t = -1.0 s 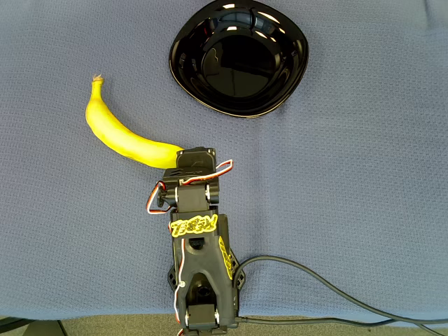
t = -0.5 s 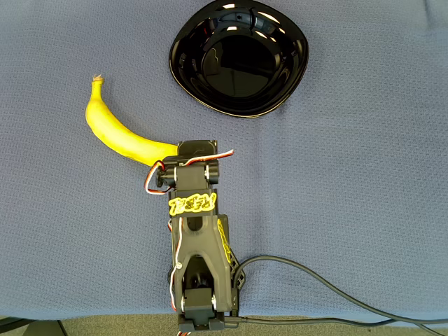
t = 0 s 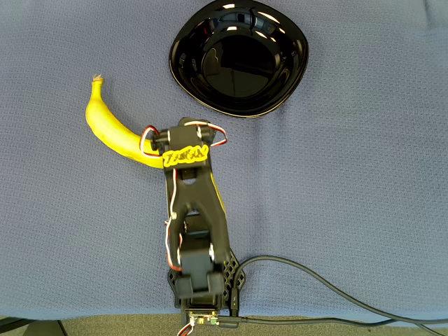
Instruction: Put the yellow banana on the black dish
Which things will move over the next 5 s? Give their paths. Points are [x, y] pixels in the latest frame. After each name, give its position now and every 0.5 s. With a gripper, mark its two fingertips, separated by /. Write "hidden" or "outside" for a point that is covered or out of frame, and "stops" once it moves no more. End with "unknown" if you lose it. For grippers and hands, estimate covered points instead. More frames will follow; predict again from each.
yellow banana: [127, 136] [127, 136] [127, 136] [127, 136] [127, 136] [127, 136] [127, 136] [127, 135] [131, 131] [135, 113] [170, 101]
black robot gripper: [183, 147]/[191, 146] [155, 143]/[170, 136] [130, 139]/[178, 112] [120, 144]/[165, 115] [120, 149]/[159, 122] [120, 150]/[146, 130] [119, 150]/[138, 134] [120, 149]/[137, 133] [123, 143]/[139, 127] [127, 127]/[145, 110] [161, 114]/[182, 99]

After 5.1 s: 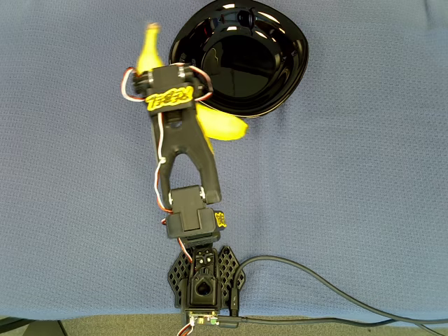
yellow banana: [178, 99] [212, 81] [218, 63] [232, 62] [236, 63] [241, 66] stops
black robot gripper: [169, 111]/[190, 97] [197, 87]/[221, 76] [202, 68]/[226, 60] [216, 64]/[239, 58] [221, 64]/[245, 60] [226, 67]/[250, 64] [224, 68]/[252, 64] [214, 67]/[247, 61] [200, 65]/[234, 58] [187, 74]/[219, 67] [178, 123]/[202, 119]

